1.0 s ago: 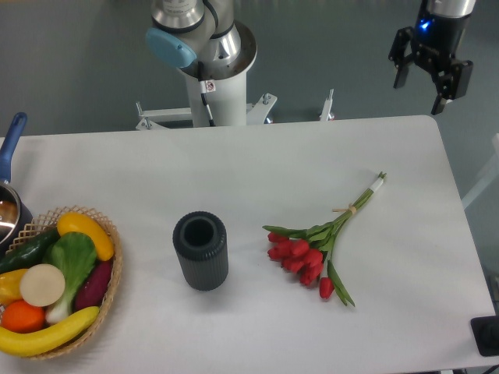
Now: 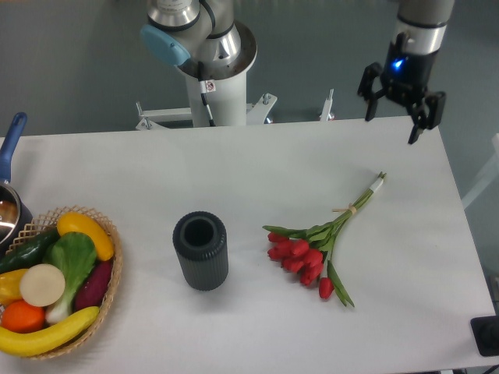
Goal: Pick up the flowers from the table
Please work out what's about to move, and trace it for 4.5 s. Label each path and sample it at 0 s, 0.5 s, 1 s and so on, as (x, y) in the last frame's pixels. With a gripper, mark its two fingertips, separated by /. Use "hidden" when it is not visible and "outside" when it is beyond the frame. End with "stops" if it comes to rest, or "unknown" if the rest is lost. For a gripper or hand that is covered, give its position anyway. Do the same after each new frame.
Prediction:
bouquet of red tulips: (320, 242) (320, 242) (320, 242) (320, 242) (320, 242) (320, 241) (323, 241) (328, 240) (328, 232) (322, 213)
gripper: (412, 139)/(372, 119) (378, 179)/(340, 158) (356, 224)/(322, 199) (353, 236)/(321, 211) (347, 242)/(315, 218) (338, 239)/(321, 226) (335, 236)/(325, 228) (345, 236)/(335, 229) (351, 237)/(337, 230) (337, 225)/(321, 217)

